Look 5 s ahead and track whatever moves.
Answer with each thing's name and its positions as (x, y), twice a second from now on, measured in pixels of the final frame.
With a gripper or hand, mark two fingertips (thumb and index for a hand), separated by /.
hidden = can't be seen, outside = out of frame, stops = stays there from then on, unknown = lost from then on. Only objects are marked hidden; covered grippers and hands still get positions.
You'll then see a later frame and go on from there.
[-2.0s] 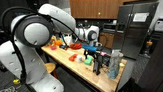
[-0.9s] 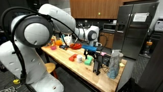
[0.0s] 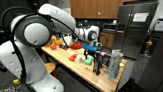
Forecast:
gripper: (94, 62)/(86, 60) (94, 62)/(86, 60) (94, 62)/(86, 60) (94, 62)/(86, 60) (94, 62)/(86, 60) (95, 61)/(88, 59) (97, 58)/(89, 57) (96, 57)/(89, 56) (96, 57)/(89, 57) (95, 59)/(87, 58) (94, 59)/(87, 59)

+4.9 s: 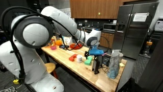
gripper: (94, 59)/(87, 59) (96, 59)/(89, 59) (96, 59)/(89, 59) (96, 57)/(89, 58) (92, 52)/(86, 53) (88, 47)/(83, 49) (93, 45)/(88, 47) (96, 43)/(90, 44) (95, 43)/(90, 44) (95, 44)/(90, 44) (95, 46)/(89, 45)

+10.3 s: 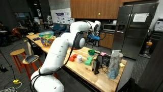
gripper: (92, 47)/(86, 45) (91, 46)/(85, 44) (87, 49)/(82, 45) (85, 53)/(79, 49) (85, 54)/(79, 50) (85, 54)/(79, 50) (85, 54)/(79, 50) (85, 54)/(79, 51) (85, 56)/(79, 54) (87, 61)/(80, 60) (85, 68)/(78, 66)

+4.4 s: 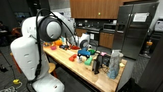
gripper: (86, 60)/(80, 59) (85, 68)/(78, 66) (85, 67)/(78, 65) (88, 61)/(82, 60) (89, 53)/(82, 53) (91, 48)/(85, 49) (96, 51)/(90, 52) (97, 48)/(91, 49) (96, 50)/(90, 50) (95, 56)/(88, 56) (91, 62)/(84, 61)

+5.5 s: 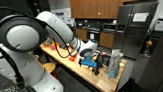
human hand: outside outside outside outside outside (125, 53)/(126, 54) (109, 50)/(110, 51) outside outside outside outside
gripper: (88, 68)/(81, 67) (86, 66)/(78, 65) (86, 67)/(79, 66) (86, 62)/(80, 60) (85, 61)/(79, 61) (90, 62)/(83, 64) (91, 63)/(84, 63) (88, 63)/(82, 63) (90, 60)/(84, 60) (90, 54)/(84, 55) (90, 56)/(84, 56)

